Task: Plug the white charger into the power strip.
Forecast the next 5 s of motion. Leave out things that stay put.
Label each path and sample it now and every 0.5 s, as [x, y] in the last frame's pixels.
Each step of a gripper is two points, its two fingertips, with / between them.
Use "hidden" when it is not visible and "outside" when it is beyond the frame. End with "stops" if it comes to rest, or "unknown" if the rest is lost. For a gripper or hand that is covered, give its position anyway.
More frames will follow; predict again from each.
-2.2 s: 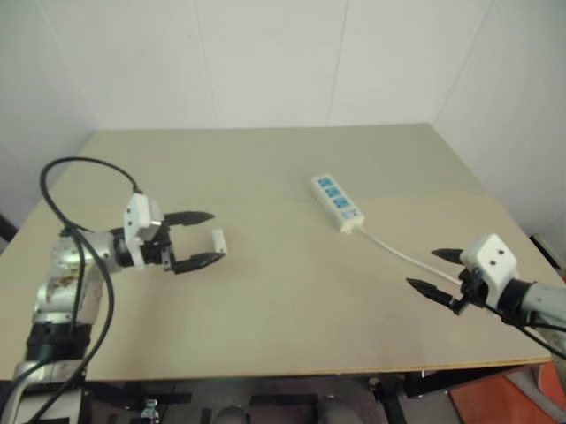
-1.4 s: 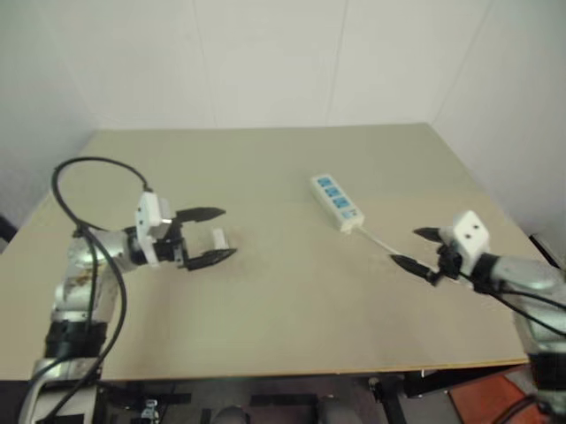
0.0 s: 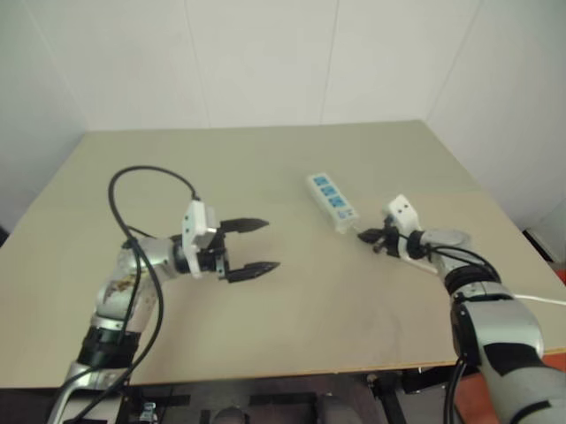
white power strip with blue sockets: [333, 202] [330, 228] [331, 246] [333, 246] [333, 246] [333, 246] [333, 246] [333, 246] [330, 248] [315, 263] [301, 277]
left gripper: [270, 223]/[280, 263] [272, 226]/[281, 266] [275, 226]/[282, 267] [277, 222]/[284, 263] [279, 220]/[286, 261] [279, 223]/[286, 266] [277, 226]/[284, 268] [277, 226]/[284, 268] [274, 225]/[281, 266] [263, 219]/[269, 260] [251, 213]/[257, 254]
right gripper: [362, 232]/[357, 236] [371, 253]/[367, 258] [381, 261]/[373, 275] [386, 244]/[369, 269] [385, 237]/[363, 258] [367, 245]/[348, 267] [364, 242]/[346, 264] [363, 242]/[345, 263] [360, 245]/[342, 265] [346, 254]/[334, 281] [333, 264]/[326, 296]

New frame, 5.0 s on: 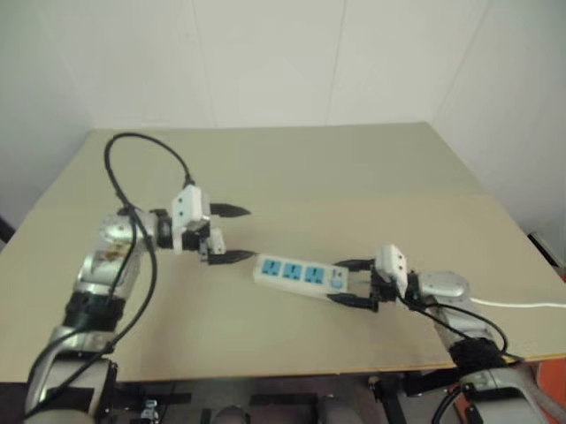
white power strip with blue sockets: [301, 277] [287, 280] [283, 285] [282, 287] [286, 286] [288, 285] [288, 284] [288, 284] [282, 283] [273, 284] [268, 289]
white charger: [218, 241] [218, 241] [218, 241] [218, 241] [223, 239] hidden hidden hidden [268, 190] [265, 220] [264, 260]
left gripper: [251, 213]/[257, 254] [232, 208]/[210, 248] [227, 213]/[188, 243] [230, 228]/[185, 238] [237, 241]/[200, 242] [236, 241]/[209, 243] [235, 238]/[216, 243] [255, 203]/[248, 214] [270, 175]/[274, 190] [264, 202]/[269, 217] [267, 244]/[269, 260]
right gripper: [333, 264]/[326, 296] [316, 261]/[314, 294] [313, 267]/[311, 300] [313, 271]/[310, 304] [317, 270]/[313, 303] [319, 271]/[314, 303] [320, 271]/[315, 303] [320, 271]/[314, 303] [314, 269]/[308, 301] [304, 269]/[300, 301] [299, 271]/[296, 304]

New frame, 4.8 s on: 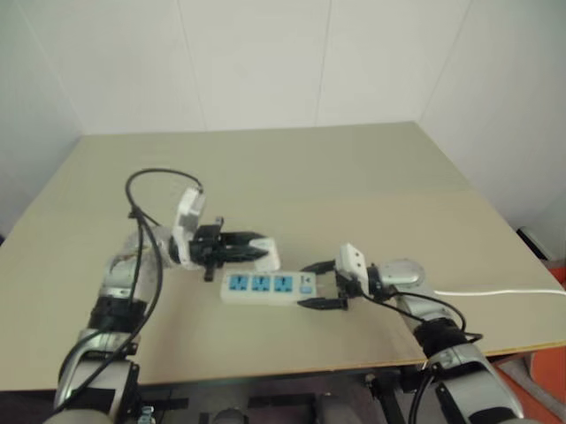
white charger: [264, 254] [269, 265] [277, 274] [283, 280] [285, 283] [286, 284] [285, 285] [282, 287] [283, 287] [285, 288] [290, 288]
left gripper: [267, 237]/[269, 253] [273, 250]/[274, 266] [282, 260]/[283, 276] [288, 265]/[288, 281] [291, 269]/[291, 284] [292, 269]/[292, 284] [290, 271]/[292, 286] [287, 272]/[289, 288] [265, 232]/[271, 256] [244, 192]/[252, 224] [234, 185]/[242, 221]
right gripper: [300, 270]/[297, 302] [299, 272]/[297, 305] [300, 273]/[298, 306] [300, 273]/[297, 306] [300, 273]/[297, 306] [300, 273]/[297, 306] [299, 274]/[296, 306] [298, 274]/[295, 307] [302, 275]/[298, 310] [305, 276]/[300, 314] [314, 276]/[312, 316]

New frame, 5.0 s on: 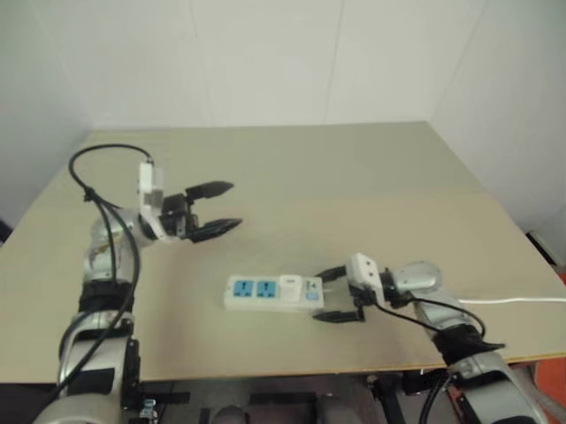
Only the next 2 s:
left gripper: [234, 185]/[242, 221] [208, 213]/[212, 254] [187, 228]/[194, 269] [191, 220]/[196, 261] [191, 218]/[195, 258]
right gripper: [314, 276]/[312, 316] [375, 260]/[379, 303] [416, 269]/[417, 315] [412, 267]/[409, 311] [408, 264]/[403, 308]

